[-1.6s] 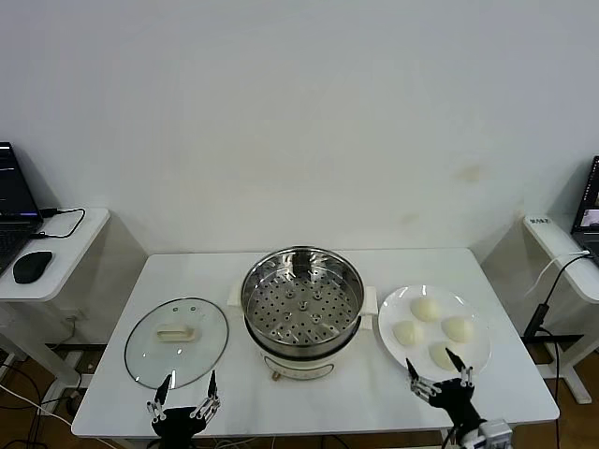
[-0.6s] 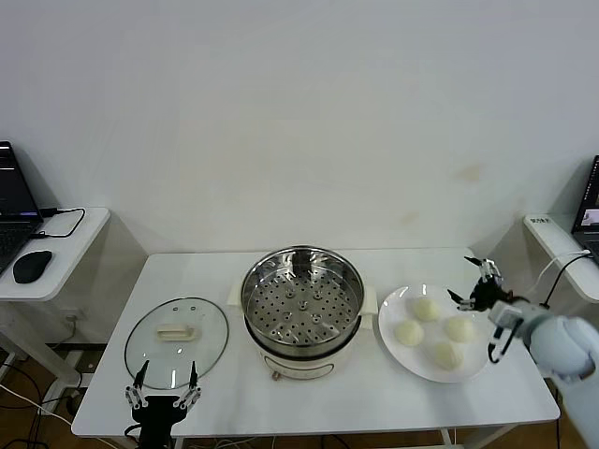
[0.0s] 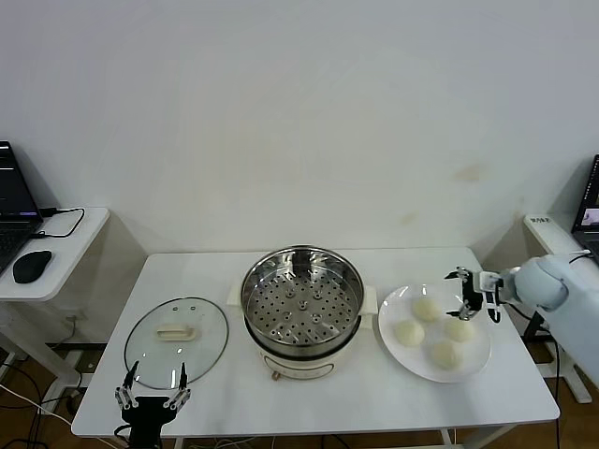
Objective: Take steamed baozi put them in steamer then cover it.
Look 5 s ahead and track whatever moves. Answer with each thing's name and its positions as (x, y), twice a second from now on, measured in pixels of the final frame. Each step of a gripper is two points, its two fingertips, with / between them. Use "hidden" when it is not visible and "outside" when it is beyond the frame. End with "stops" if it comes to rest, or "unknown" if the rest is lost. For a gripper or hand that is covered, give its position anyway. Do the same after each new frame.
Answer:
white baozi: (425, 308) (425, 308) (425, 308) (425, 308) (426, 305) (424, 287) (392, 250) (328, 244) (297, 267) (296, 273) (293, 274)
robot's left gripper: (137, 364)/(183, 365) (128, 361)/(175, 362) (124, 360)/(171, 361) (123, 361)/(170, 361) (124, 359)/(171, 361) (127, 357)/(174, 359) (125, 351)/(172, 353) (113, 347)/(162, 348) (109, 346)/(159, 346) stops
robot's right gripper: (443, 282)/(446, 314) (431, 290)/(439, 321) (424, 296)/(432, 323) (426, 298)/(432, 321) (427, 300)/(432, 318) (426, 271)/(432, 290) (381, 229)/(387, 248) (312, 240)/(325, 257) (289, 263)/(307, 274) (286, 269)/(308, 278) (297, 247)/(326, 267)

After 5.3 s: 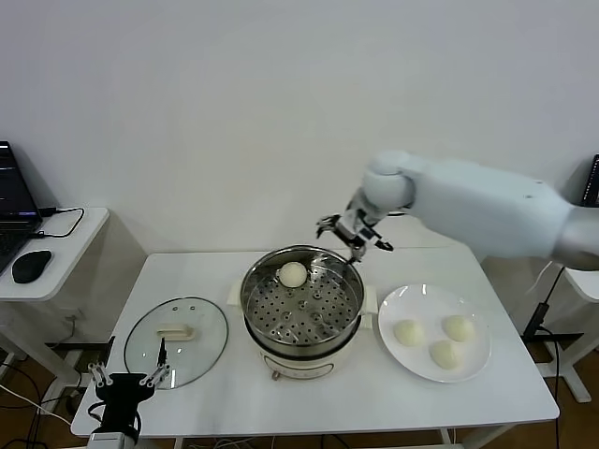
white baozi: (408, 332) (408, 332) (408, 332) (408, 332) (408, 332) (410, 324) (414, 312) (401, 284) (345, 251) (294, 280) (270, 297)
robot's left gripper: (114, 339)/(163, 340) (115, 337)/(164, 339) (110, 342)/(159, 344) (108, 345)/(156, 346) (109, 345)/(158, 346) (109, 346)/(157, 347) (109, 342)/(158, 343) (113, 334)/(162, 337) (108, 331)/(158, 333) (104, 333)/(154, 334) (103, 332)/(154, 333)
robot's right gripper: (339, 239)/(361, 267) (406, 264)/(419, 298) (416, 297)/(428, 330) (411, 311)/(422, 343) (407, 319)/(416, 348) (408, 321)/(415, 345) (413, 313)/(419, 334) (402, 258)/(407, 281) (325, 239)/(328, 263) (282, 276)/(284, 300) (272, 287)/(273, 315)

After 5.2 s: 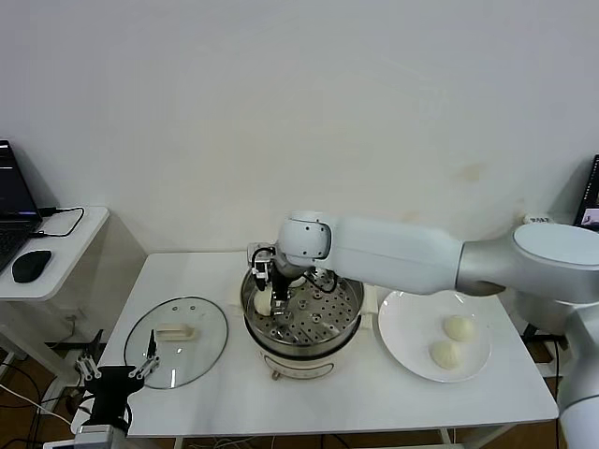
white baozi: (446, 354) (446, 354) (446, 354) (446, 354) (446, 354) (446, 354) (446, 351) (419, 306) (390, 258) (330, 273) (301, 309)
robot's left gripper: (102, 331)/(153, 332) (104, 330)/(155, 331) (111, 333)/(160, 335) (109, 340)/(158, 341) (105, 341)/(155, 342) (105, 341)/(154, 342) (104, 339)/(154, 340) (107, 333)/(157, 335) (104, 332)/(155, 333) (90, 335)/(143, 334) (83, 336)/(137, 334)
robot's right gripper: (273, 279)/(276, 313) (336, 258)/(346, 292) (426, 290)/(439, 325) (452, 326)/(466, 362) (449, 335)/(462, 370) (446, 341)/(455, 369) (447, 342)/(454, 364) (447, 298)/(452, 320) (392, 240)/(397, 263) (316, 271)/(330, 292) (292, 306)/(312, 320)

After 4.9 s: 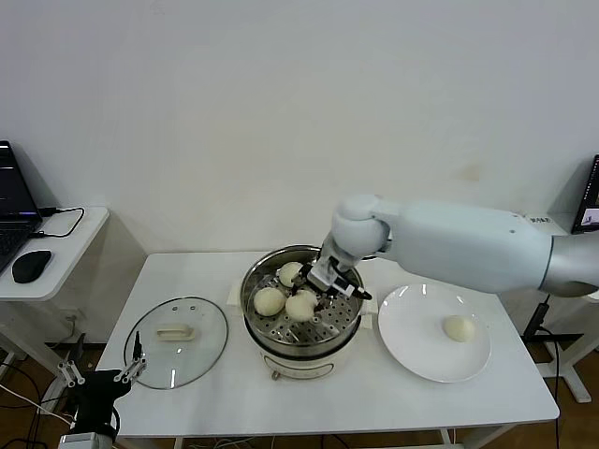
white baozi: (301, 306) (301, 322) stops
white baozi: (458, 327) (458, 327) (458, 327) (458, 327) (458, 327) (458, 327) (458, 327) (458, 327) (455, 316) (434, 277) (370, 251)
robot's left gripper: (84, 336)/(138, 334) (83, 337)/(137, 334) (81, 335)/(135, 332) (86, 328)/(140, 328) (98, 328)/(150, 329) (94, 332)/(147, 333) (91, 335)/(143, 335) (91, 335)/(143, 335) (91, 331)/(144, 332) (99, 325)/(150, 327) (98, 329)/(149, 329)
robot's right gripper: (294, 300)/(313, 315) (292, 318)/(316, 328) (292, 302)/(328, 317) (344, 255)/(369, 285) (433, 275)/(447, 309) (465, 299)/(476, 332) (461, 310)/(469, 342) (457, 317)/(463, 342) (459, 310)/(464, 331) (433, 259)/(437, 282) (354, 241)/(356, 265)

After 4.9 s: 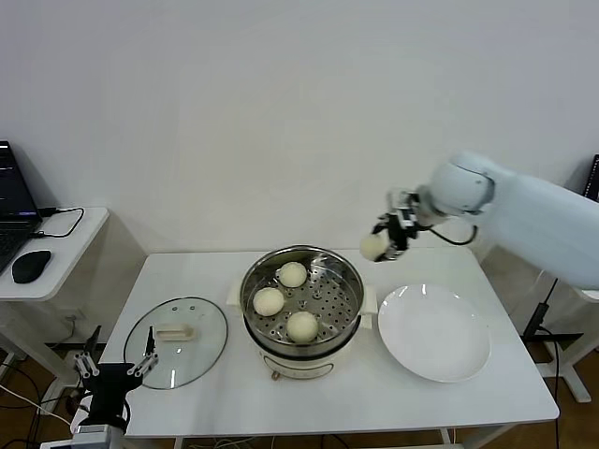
white baozi: (374, 247) (351, 268) (327, 289) (322, 293) stops
robot's left gripper: (99, 328)/(151, 328) (92, 330)/(145, 329) (94, 329)/(146, 329) (94, 329)/(146, 328) (100, 327)/(151, 326) (106, 327)/(155, 327) (125, 323)/(158, 341) (152, 320)/(164, 343) (161, 307)/(167, 329) (161, 300)/(168, 321) (167, 308)/(170, 316)
robot's right gripper: (368, 238)/(371, 263) (326, 265)/(327, 289) (324, 282)/(325, 307) (328, 260)/(326, 294) (341, 238)/(325, 270) (386, 243)/(354, 262) (461, 318)/(424, 323) (487, 364)/(448, 364) (497, 385)/(456, 382) (496, 392)/(455, 389) (489, 395)/(448, 393)

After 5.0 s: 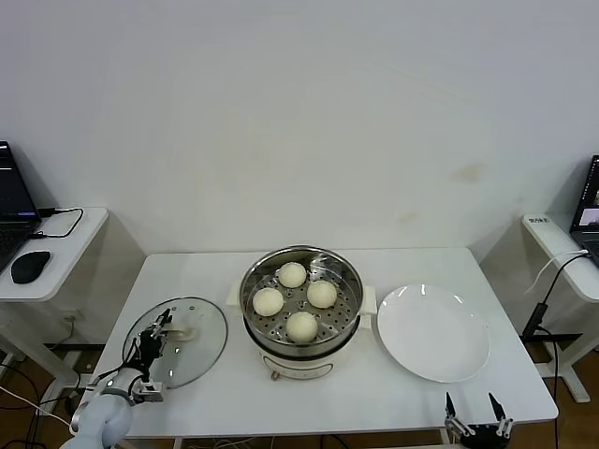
glass lid with cream handle: (176, 342) (167, 337) (144, 317) (178, 294) (226, 284) (263, 287) (291, 290) (299, 293) stops
robot's left gripper: (167, 308)/(170, 316) (160, 304)/(161, 306) (134, 282)/(136, 284) (155, 249)/(157, 252) (215, 243)/(217, 246) (252, 248)/(253, 251) (283, 248)/(284, 251) (295, 254)/(296, 256) (295, 255)/(296, 258) (295, 256)/(296, 260) (287, 250)/(293, 272)
robot's right gripper: (489, 395)/(448, 393) (481, 393)/(441, 392) (470, 387)/(430, 390) (454, 379)/(415, 385) (446, 374)/(407, 381) (434, 374)/(397, 383) (433, 377)/(396, 387) (432, 379)/(396, 389) (431, 380)/(395, 390) stops

